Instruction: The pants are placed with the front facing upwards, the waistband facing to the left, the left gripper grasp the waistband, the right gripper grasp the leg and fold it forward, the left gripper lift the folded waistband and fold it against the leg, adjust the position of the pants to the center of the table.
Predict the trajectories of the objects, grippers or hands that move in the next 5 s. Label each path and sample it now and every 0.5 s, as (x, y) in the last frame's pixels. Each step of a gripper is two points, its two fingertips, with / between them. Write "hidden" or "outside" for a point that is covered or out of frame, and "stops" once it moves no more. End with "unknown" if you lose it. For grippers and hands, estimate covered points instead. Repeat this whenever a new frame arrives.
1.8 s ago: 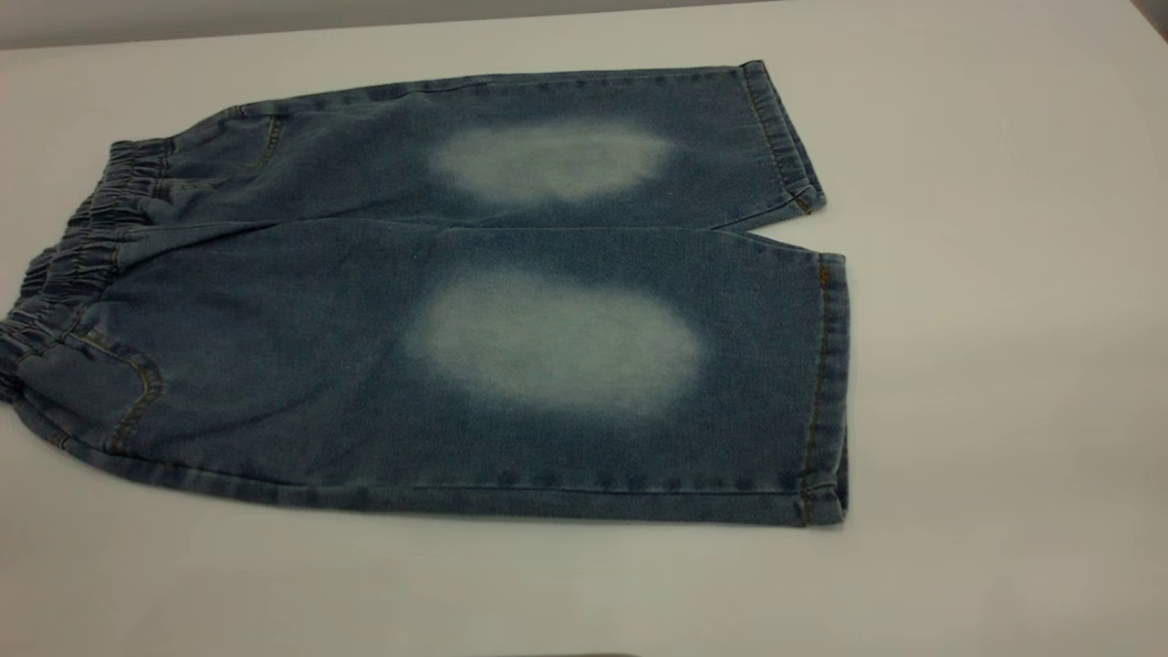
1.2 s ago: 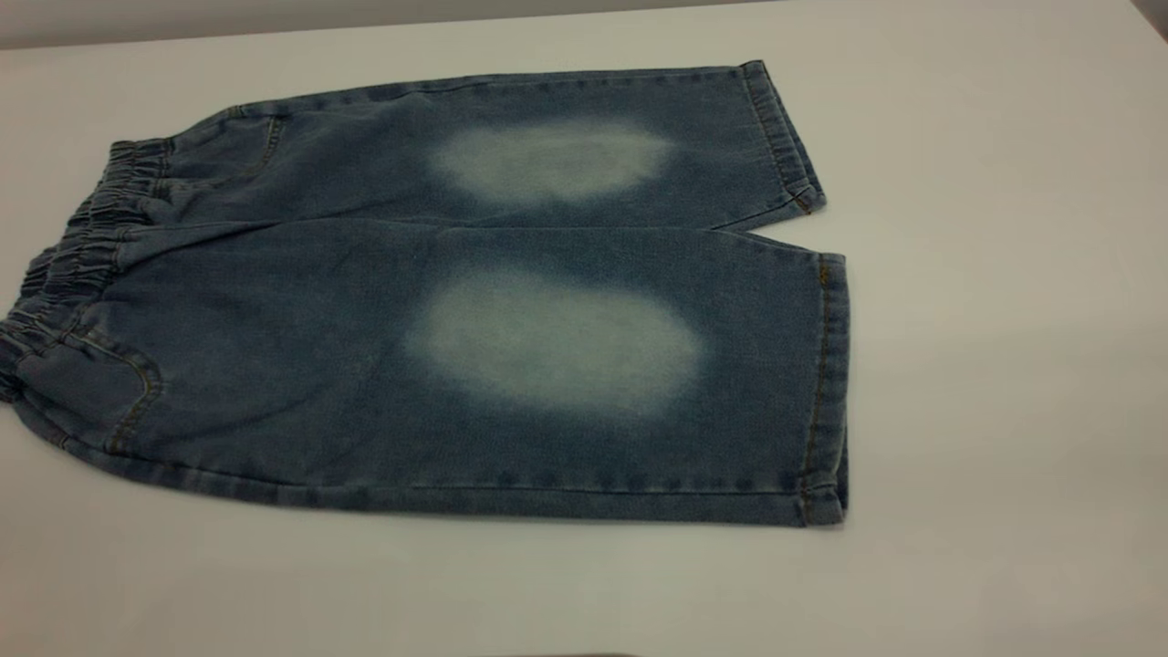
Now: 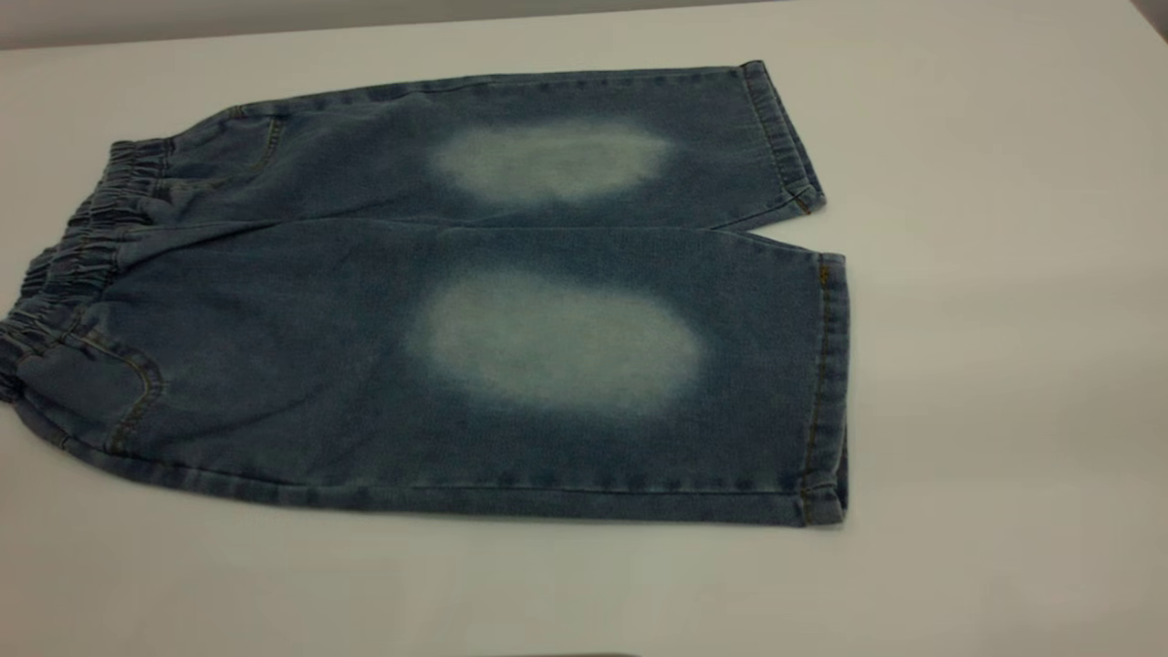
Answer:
blue denim pants: (443, 297) (443, 297) (443, 297) (443, 297) (445, 297) (458, 297) (467, 293) (466, 285) (465, 278) (463, 267) (457, 230)
robot's left gripper: outside outside outside outside outside/(62, 371) (81, 333)/(94, 329) (102, 231)/(116, 228) (93, 226)/(107, 224) (93, 227)/(106, 225) (92, 230)/(106, 228) (43, 160)/(58, 157)
robot's right gripper: outside outside (1011, 177)/(1082, 202) (987, 153)/(1054, 179) (986, 152)/(1054, 179) (910, 323)/(975, 359) (756, 496)/(817, 533) (733, 500)/(792, 536) (712, 416)/(760, 443) (749, 432)/(751, 434) (684, 242)/(686, 244)

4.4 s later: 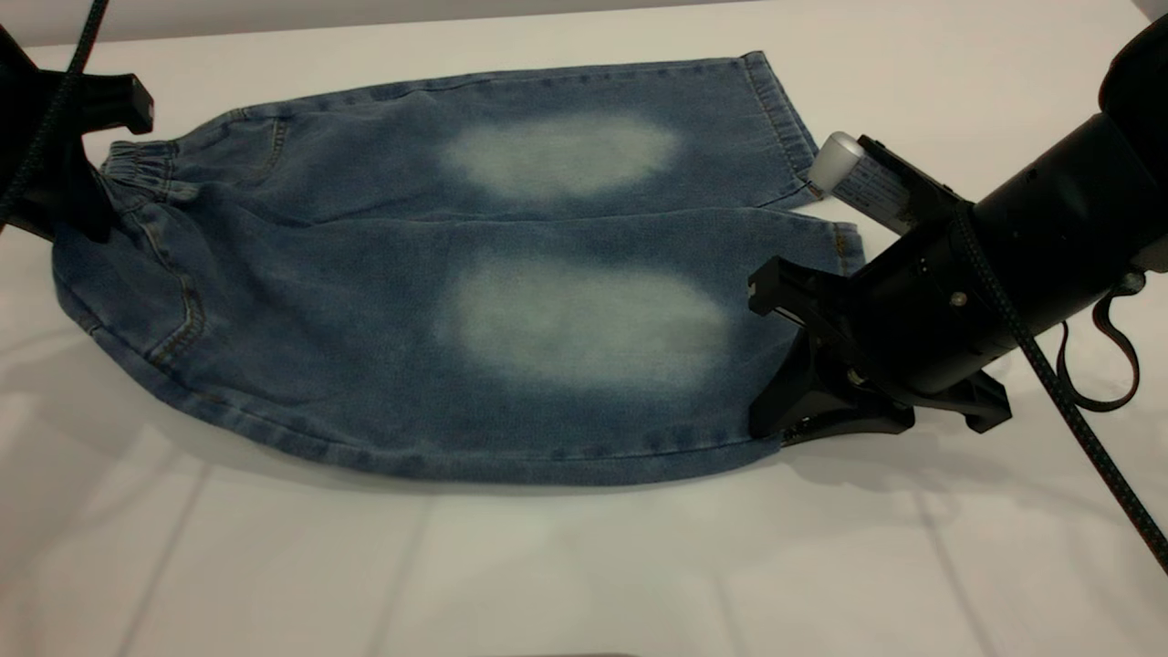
blue denim pants: (464, 272) (458, 234) (452, 197) (449, 175) (448, 160) (443, 149) (435, 152) stops
robot's left gripper: (93, 228)/(107, 226) (46, 169)/(62, 167) (76, 89)/(89, 82) (135, 150)/(141, 139) (151, 130)/(153, 118) (124, 128)/(125, 115) (114, 75)/(127, 19) (99, 59)/outside outside/(11, 119) outside/(20, 121) outside
robot's right gripper: (751, 434)/(754, 436) (691, 271)/(693, 273) (656, 37)/(658, 40) (621, 46)/(623, 49) (672, 21)/(673, 23) (708, 19)/(710, 22) outside/(699, 28) outside/(647, 11) (519, 25)/(550, 80) (487, 60)/(522, 111) (489, 65)/(524, 115)

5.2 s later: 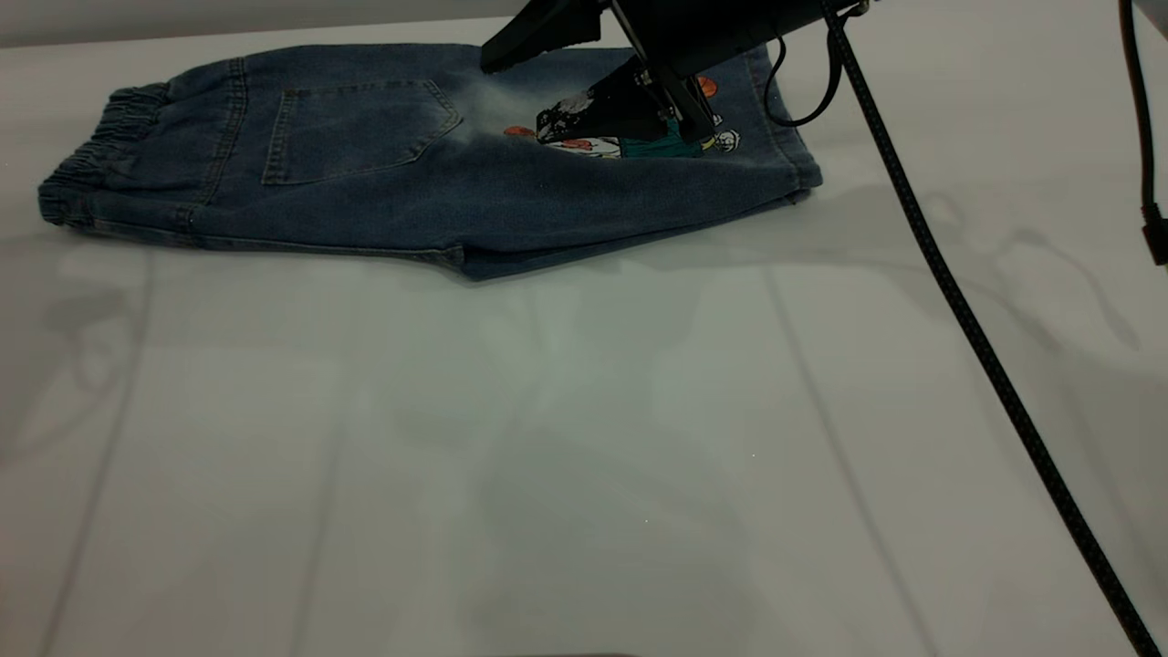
blue denim pants: (434, 155) (434, 155) (434, 155) (434, 155) (434, 155) (439, 154) (456, 149) (467, 146) (506, 143) (558, 143) (592, 148)
robot's left gripper: outside outside/(20, 188) outside/(34, 134) (7, 235)/(51, 185) (21, 238)/(61, 187) (76, 214)/(115, 167) (111, 213)/(137, 176) (126, 187)/(131, 179) outside outside outside
robot's right gripper: (487, 66)/(523, 117) (482, 66)/(517, 117) (482, 67)/(517, 118) (482, 70)/(518, 121) (484, 71)/(520, 121) (485, 71)/(521, 122) (487, 72)/(523, 122) (474, 31)/(507, 87) (452, 104)/(493, 144) (403, 166)/(448, 198) outside

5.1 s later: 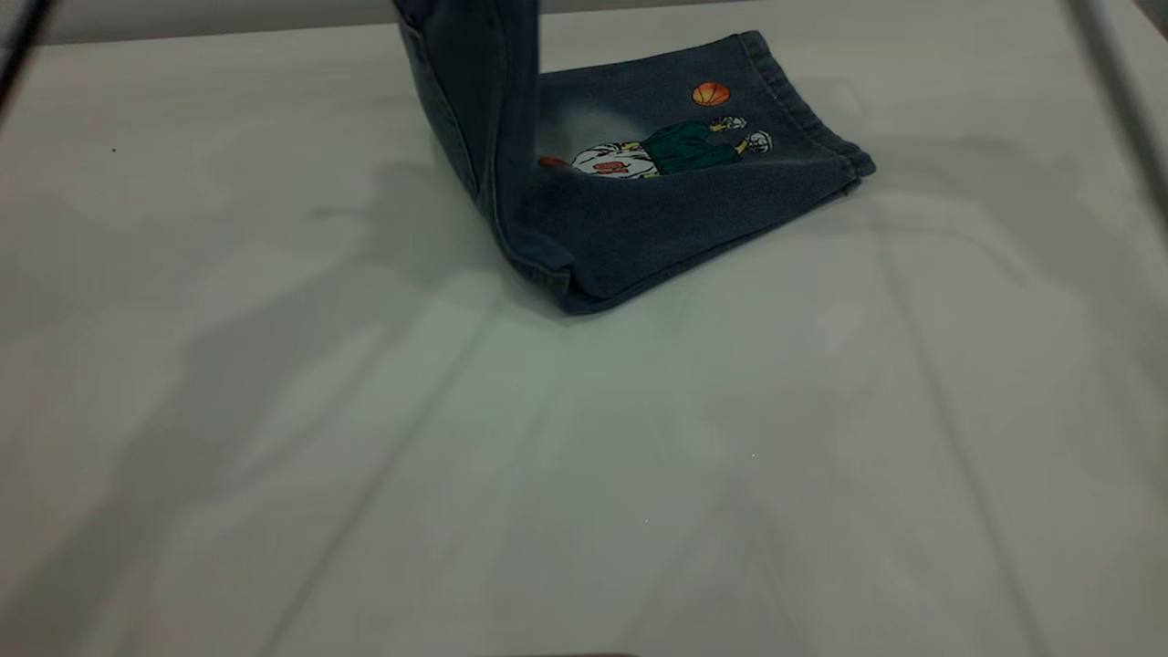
blue denim pants: (600, 150) (626, 161) (635, 168) (637, 170) (637, 170) (637, 170) (637, 177) (637, 224) (628, 240) stops
robot's left gripper: outside outside (724, 53)/(786, 47) outside outside outside outside outside outside outside outside
robot's right gripper: outside outside outside outside outside (605, 93)/(651, 81) (627, 184)/(670, 168) (629, 266)/(681, 262) (602, 211)/(656, 220) outside outside

